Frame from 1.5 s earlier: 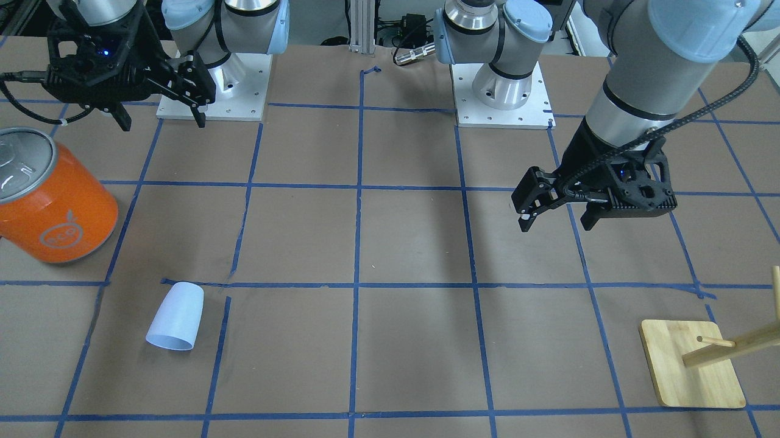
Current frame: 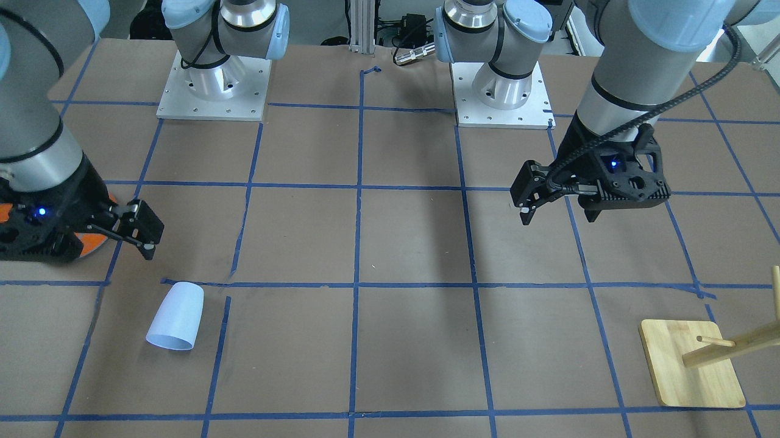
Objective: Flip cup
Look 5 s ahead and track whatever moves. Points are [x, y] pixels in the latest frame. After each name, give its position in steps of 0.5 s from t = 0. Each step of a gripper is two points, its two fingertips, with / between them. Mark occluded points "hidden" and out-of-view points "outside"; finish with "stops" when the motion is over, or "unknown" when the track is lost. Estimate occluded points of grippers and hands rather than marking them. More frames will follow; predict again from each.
pale blue cup: [175, 316] [175, 316] [175, 316] [176, 316] [177, 316] [178, 316] [181, 316] [205, 316] [264, 315] [315, 303] [343, 290]
robot's left gripper: [584, 219]/[526, 222] [567, 210]/[504, 208] [582, 207]/[517, 205] [584, 206]/[519, 204] [582, 206]/[518, 204] stops
robot's right gripper: [150, 253]/[84, 251] [162, 333]/[105, 329] [181, 335]/[130, 329] [192, 330]/[143, 324] [197, 329]/[149, 323] [200, 329]/[157, 324] [188, 329]/[176, 327] [217, 321]/[204, 321] [274, 310]/[263, 316] [319, 298]/[311, 307] [355, 290]/[352, 300]

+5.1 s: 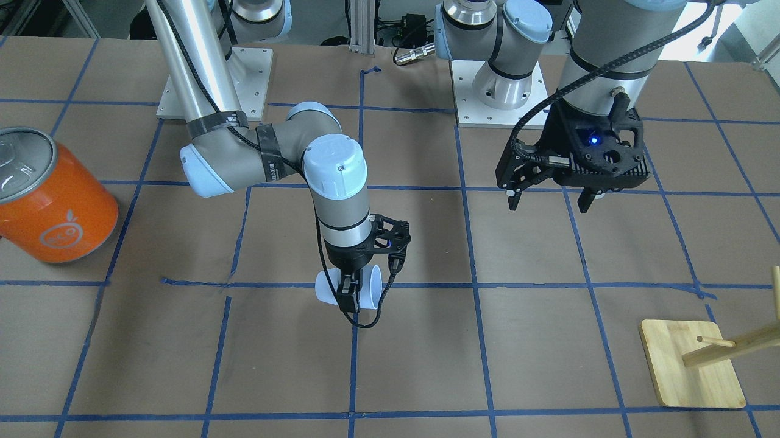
pale blue cup: [349, 287] [366, 284] [379, 282] [383, 280] [389, 280] stops
robot's left gripper: [577, 209]/[514, 207] [578, 209]/[514, 207] [577, 208]/[514, 206] [577, 211]/[513, 209] [574, 215]/[511, 212] [572, 217]/[510, 215] [541, 255]/[485, 248] [477, 302]/[432, 290] [442, 316]/[405, 305] [448, 314]/[413, 306] [417, 281]/[387, 275]
robot's right gripper: [360, 289]/[358, 299] [384, 279]/[384, 289] [389, 282]/[390, 292] [394, 277]/[395, 287] [394, 272]/[395, 290] [386, 271]/[388, 298] [379, 269]/[379, 300] [341, 254]/[327, 291] [296, 228]/[259, 269] [245, 189]/[188, 219] [196, 154]/[130, 171]

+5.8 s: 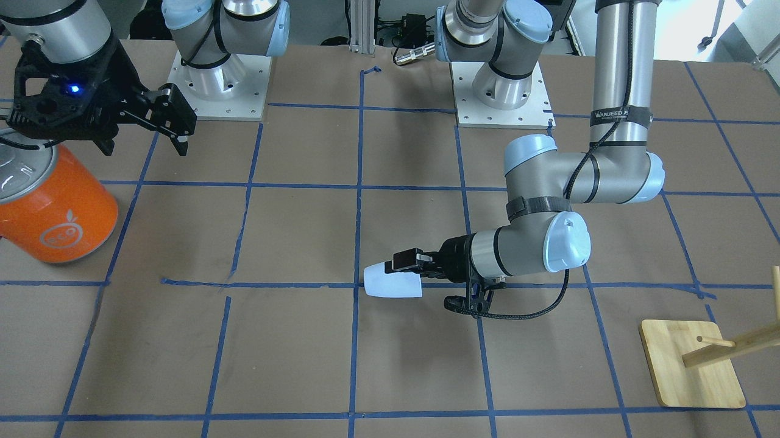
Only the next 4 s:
pale blue cup: [392, 281] [408, 292] [425, 303] [479, 325] [533, 346] [555, 352] stops
robot's left gripper: [405, 276]/[386, 272] [393, 275]/[390, 274] [429, 307]/[427, 307] [501, 363]/[499, 362] [546, 362]/[543, 362] [547, 344]/[544, 343] [561, 346]/[531, 342] [579, 283]/[520, 274] [564, 186]/[501, 178]

